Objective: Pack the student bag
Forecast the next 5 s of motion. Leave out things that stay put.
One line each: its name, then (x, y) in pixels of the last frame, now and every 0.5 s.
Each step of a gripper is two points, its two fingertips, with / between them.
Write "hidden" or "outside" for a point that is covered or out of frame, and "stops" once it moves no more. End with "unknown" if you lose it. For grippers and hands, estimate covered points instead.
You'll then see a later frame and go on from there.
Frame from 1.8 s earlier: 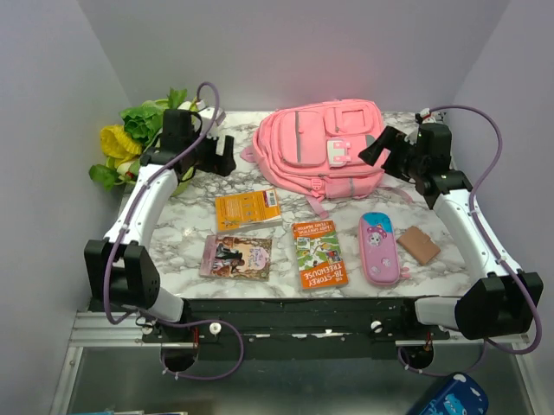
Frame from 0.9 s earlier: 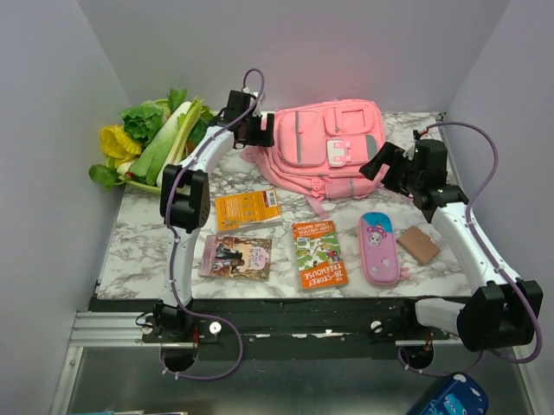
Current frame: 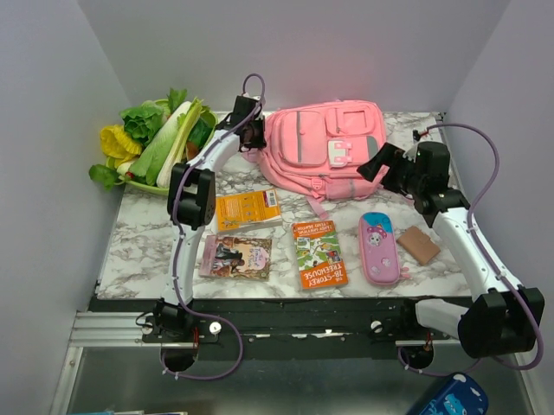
pink backpack: (322, 150) (324, 142) (308, 153) (298, 173) (298, 181) (299, 182) (299, 182) (299, 179) (300, 178) (295, 184) (291, 191)
robot's left gripper: (264, 145)/(264, 145) (274, 119)/(274, 119) (263, 145)/(263, 145) (272, 201)/(272, 201) (279, 225)/(289, 242) (274, 208)/(279, 232) (267, 179)/(272, 202) (272, 188)/(272, 205) (275, 200)/(275, 200) (273, 209)/(273, 210) (287, 206)/(292, 218)
robot's right gripper: (360, 169)/(381, 178) (350, 197)/(370, 209) (340, 193)/(358, 207) (341, 179)/(360, 192) (347, 179)/(368, 191) (340, 173)/(363, 182) (334, 199)/(356, 208) (330, 202)/(351, 211) (329, 202)/(346, 210) (331, 191)/(348, 199) (330, 199)/(347, 207)

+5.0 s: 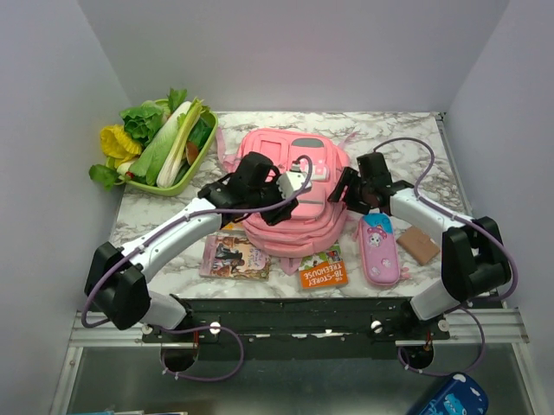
robot's left gripper: (286, 205)/(291, 217) (303, 226)/(307, 233) (309, 226)/(313, 232) (310, 227)/(310, 227) (305, 222)/(305, 222) (303, 223)/(303, 223) (298, 224)/(298, 224) (250, 212)/(250, 212) (231, 210)/(233, 211) (245, 184)/(251, 190) (261, 188)/(267, 194)
robot's right gripper: (330, 199)/(347, 207) (327, 196)/(343, 204) (326, 196)/(342, 204) (326, 195)/(341, 203) (316, 192)/(330, 200) (307, 199)/(319, 206) (313, 205)/(313, 205) (318, 199)/(318, 199) (314, 194)/(322, 198) (368, 181)/(387, 200) (405, 218)/(422, 238)

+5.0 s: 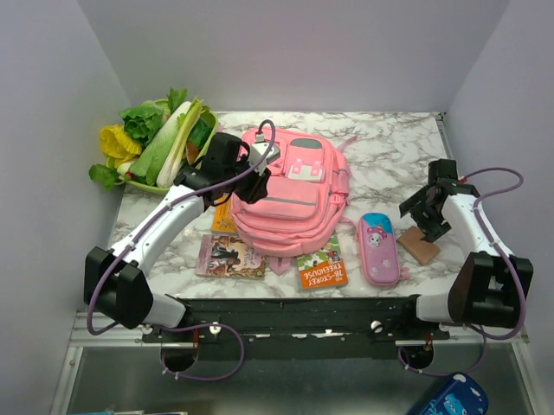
brown wallet: (418, 245) (419, 246) (420, 248) (414, 235) (403, 207) (402, 197) (408, 202) (411, 204) (405, 202) stops
robot's left gripper: (261, 188)/(267, 195) (271, 204)/(276, 214) (272, 203)/(277, 222) (272, 201)/(277, 221) (274, 201)/(278, 220) (276, 197)/(279, 217) (276, 195)/(281, 215) (277, 196)/(281, 213) (277, 196)/(281, 213) (277, 194)/(282, 211) (278, 195)/(282, 206)
robot's right gripper: (405, 218)/(422, 238) (409, 226)/(424, 242) (413, 233)/(416, 236) (412, 230)/(412, 230) (413, 201)/(413, 201) (397, 178)/(398, 179) (415, 196)/(435, 215) (417, 199)/(434, 221) (415, 206)/(422, 214) (411, 210)/(411, 210) (396, 184)/(400, 189)

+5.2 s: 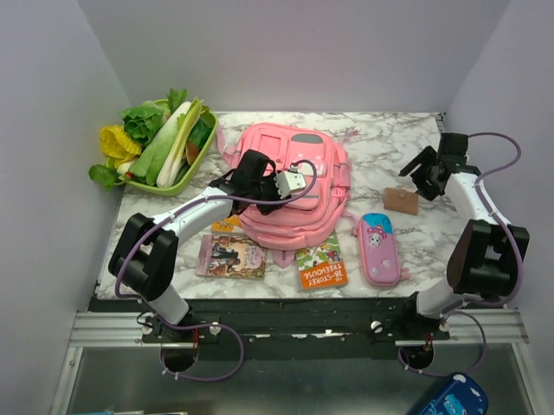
brown wallet: (401, 201) (401, 201) (397, 199) (384, 192) (371, 183) (354, 179) (335, 190) (322, 195) (309, 194) (294, 193) hidden
robot's left gripper: (278, 195)/(282, 206) (278, 194)/(282, 206) (277, 194)/(282, 206) (277, 194)/(281, 206) (276, 193)/(281, 203) (279, 187)/(279, 187) (286, 183)/(286, 183) (294, 184)/(294, 184) (298, 184)/(298, 184) (297, 182)/(297, 182) (296, 188)/(299, 192)
robot's right gripper: (402, 175)/(417, 191) (410, 193)/(425, 208) (407, 203)/(412, 208) (395, 204)/(395, 204) (387, 181)/(387, 181) (371, 174)/(371, 174) (350, 188)/(350, 188) (340, 190)/(340, 190) (318, 192)/(318, 192) (303, 188)/(312, 196) (313, 205)/(321, 209)

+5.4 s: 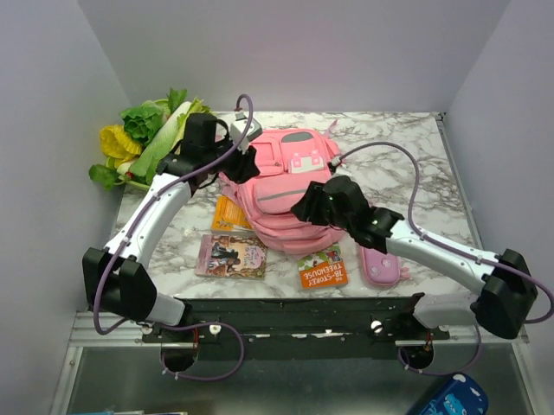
pink backpack: (291, 189) (292, 189) (292, 189) (293, 189) (298, 187) (303, 188) (308, 188) (312, 191) stops
yellow paperback book: (245, 215) (245, 215) (245, 215) (245, 215) (245, 215) (245, 215) (245, 215) (247, 220) (248, 223) (249, 225) (250, 228)
illustrated storybook with pink edge: (232, 257) (232, 257) (232, 257) (232, 257) (232, 257) (232, 257) (232, 257) (233, 261) (233, 264) (233, 265) (233, 269)
robot's left gripper: (254, 165)/(261, 172) (243, 209)/(247, 216) (257, 197)/(257, 207) (259, 201)/(257, 212) (270, 200)/(270, 200) (282, 196)/(282, 196) (288, 197)/(288, 197) (296, 201)/(296, 201) (296, 204)/(296, 204) (300, 206)/(300, 206) (305, 206)/(305, 206)
robot's right gripper: (292, 209)/(304, 211) (282, 208)/(296, 210) (300, 214)/(316, 219) (305, 213)/(322, 218) (309, 219)/(324, 225) (297, 205)/(310, 209) (287, 211)/(298, 213) (288, 210)/(295, 212) (301, 209)/(312, 213) (304, 209)/(315, 213) (312, 209)/(316, 211)

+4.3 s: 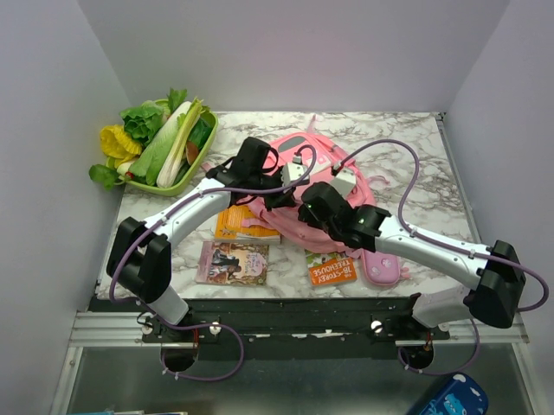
yellow paperback book: (248, 223) (250, 226) (252, 231) (253, 234) (253, 237) stops
illustrated storybook with pink edge: (233, 264) (233, 267) (234, 272) (235, 276) (235, 280) stops
robot's left gripper: (297, 205)/(297, 205) (303, 207)/(303, 207) (306, 208)/(306, 208) (306, 207)/(306, 207) (308, 218)/(309, 223) (313, 222)/(315, 233) (291, 204)/(293, 217) (286, 208)/(289, 219) (282, 215)/(285, 226) (279, 216)/(282, 225) (272, 212)/(275, 218)
robot's right gripper: (301, 208)/(313, 212) (308, 209)/(317, 213) (323, 211)/(328, 214) (324, 210)/(331, 213) (324, 220)/(333, 224) (325, 225)/(337, 230) (323, 226)/(335, 232) (306, 229)/(318, 233) (311, 233)/(324, 238) (317, 229)/(321, 231) (308, 228)/(319, 231)

